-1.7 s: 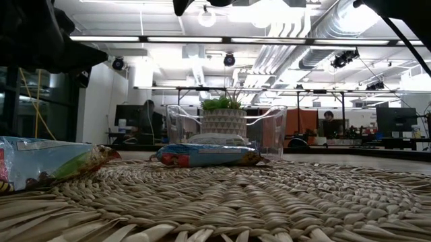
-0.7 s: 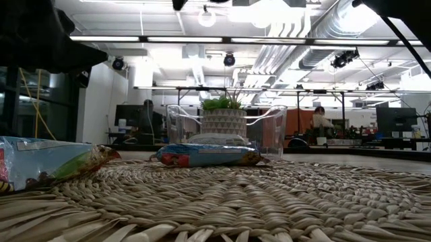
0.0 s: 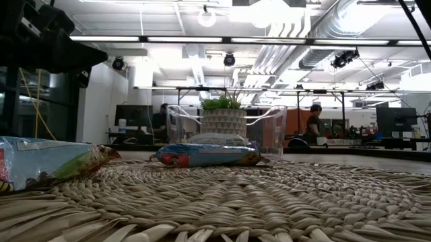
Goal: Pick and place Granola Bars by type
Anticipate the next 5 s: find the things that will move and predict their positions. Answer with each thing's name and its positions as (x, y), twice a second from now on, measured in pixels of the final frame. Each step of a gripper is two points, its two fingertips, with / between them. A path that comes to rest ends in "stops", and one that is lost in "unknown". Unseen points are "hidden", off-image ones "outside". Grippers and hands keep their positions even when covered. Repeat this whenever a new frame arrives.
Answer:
right gripper: outside (190, 52)/(192, 55) (255, 121)/(270, 120) (294, 149)/(318, 146) (299, 123)/(312, 119) (266, 101)/(270, 100) (236, 104)/(241, 104) (225, 119)/(231, 117) (213, 134)/(222, 131) (205, 135)/(212, 133) (194, 145)/(201, 142)

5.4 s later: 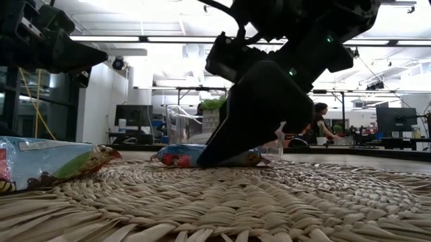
blue wrapped granola bar: (209, 155) (209, 155) (208, 155) (196, 93) (183, 31) hidden hidden hidden hidden hidden hidden
right gripper: (201, 164)/(207, 157) (200, 164)/(206, 158) (200, 164)/(205, 159) (178, 94)/(187, 98) (157, 23)/(169, 36) outside outside outside outside outside outside

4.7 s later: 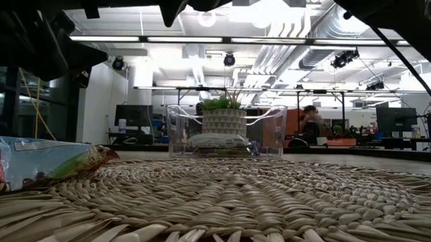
right gripper: outside outside outside outside outside (52, 88)/(40, 73) (73, 166)/(52, 135) (65, 158)/(49, 131) (58, 155)/(46, 130) (58, 173)/(41, 145) (55, 169)/(43, 145)

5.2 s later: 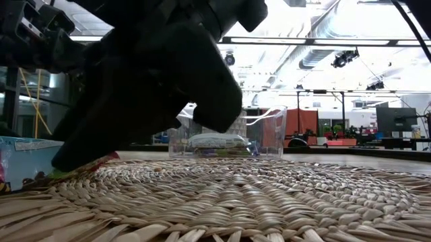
right gripper: (56, 166)/(46, 143) (59, 175)/(50, 156) (58, 175)/(54, 160) (61, 171)/(60, 160) outside outside outside outside outside outside outside

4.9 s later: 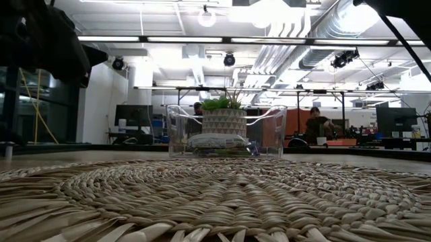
right gripper: outside outside outside outside outside outside outside outside (346, 1)/(349, 1) (338, 18)/(340, 19) (332, 29)/(334, 31)

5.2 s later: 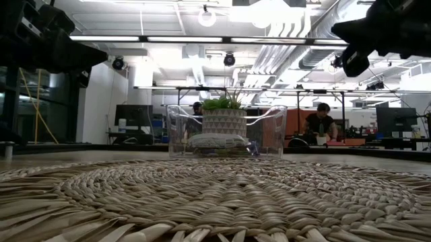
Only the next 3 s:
right gripper: (331, 28)/(333, 30) (339, 30)/(341, 32) (337, 50)/(339, 52) (333, 63)/(335, 65) (332, 69)/(334, 71) stops

